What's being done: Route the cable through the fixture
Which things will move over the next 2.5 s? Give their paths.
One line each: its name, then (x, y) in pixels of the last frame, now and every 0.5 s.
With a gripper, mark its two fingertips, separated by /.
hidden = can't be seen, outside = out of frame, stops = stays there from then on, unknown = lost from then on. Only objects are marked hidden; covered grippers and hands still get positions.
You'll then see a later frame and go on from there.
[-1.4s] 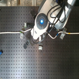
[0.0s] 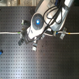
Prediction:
robot's right gripper: (39, 31)/(40, 30) (41, 31)/(42, 31) (42, 30)/(43, 30) (42, 29)/(43, 28) stops

